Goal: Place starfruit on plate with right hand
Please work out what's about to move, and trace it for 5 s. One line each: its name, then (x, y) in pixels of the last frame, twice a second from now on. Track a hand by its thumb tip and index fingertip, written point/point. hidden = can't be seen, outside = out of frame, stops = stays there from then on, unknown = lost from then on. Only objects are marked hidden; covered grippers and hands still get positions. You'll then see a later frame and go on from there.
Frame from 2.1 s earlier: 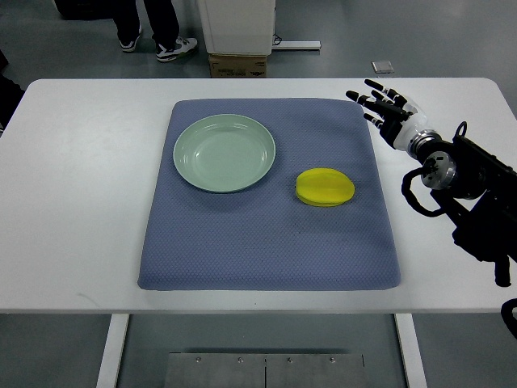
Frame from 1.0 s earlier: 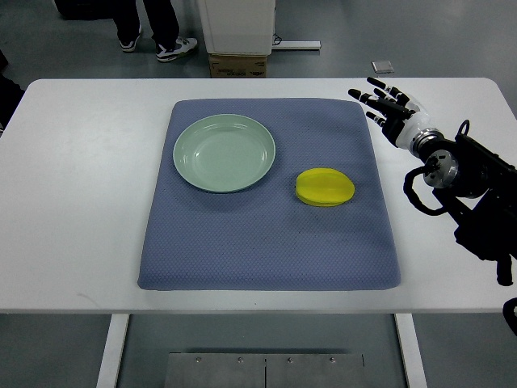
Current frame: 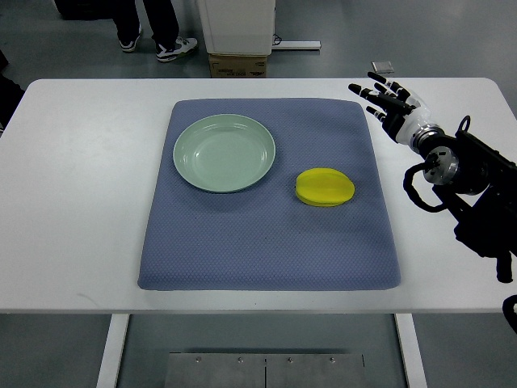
yellow starfruit: (325, 187) (325, 187) (325, 187) (325, 187) (325, 187) (325, 187) (325, 187) (325, 187) (326, 188) (325, 184) (319, 175)
black and white robot hand: (350, 86)/(369, 74) (350, 79)/(369, 65) (342, 83)/(358, 63) (325, 109)/(332, 76) (304, 156)/(296, 112) (301, 183)/(283, 140) (304, 204)/(283, 162) (307, 213)/(285, 172) (312, 215)/(291, 177) (310, 206)/(293, 174) (300, 190)/(287, 163)

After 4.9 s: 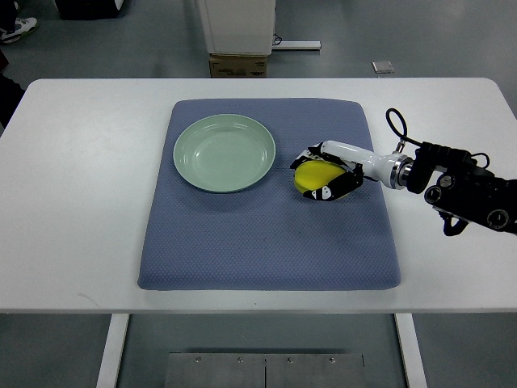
yellow starfruit: (323, 179) (303, 159) (282, 139) (267, 123) (260, 115) (246, 120) (250, 142) (255, 154) (256, 157) (244, 164) (243, 163)
black and white robot hand: (305, 194)/(292, 167) (283, 173)/(271, 146) (261, 151)/(250, 124) (245, 135)/(235, 107) (237, 126)/(230, 99) (222, 131)/(213, 103) (227, 153)/(219, 127) (232, 165)/(225, 140) (235, 168)/(227, 143) (239, 174)/(227, 142) (240, 172)/(229, 135)

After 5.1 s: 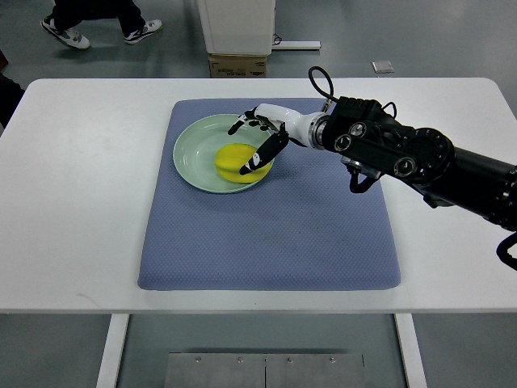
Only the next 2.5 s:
black and white robot hand: (241, 172)/(229, 133) (236, 163)/(225, 122) (305, 113)/(305, 76) (328, 115)/(334, 85) (350, 118)/(364, 94) (372, 121)/(393, 103)

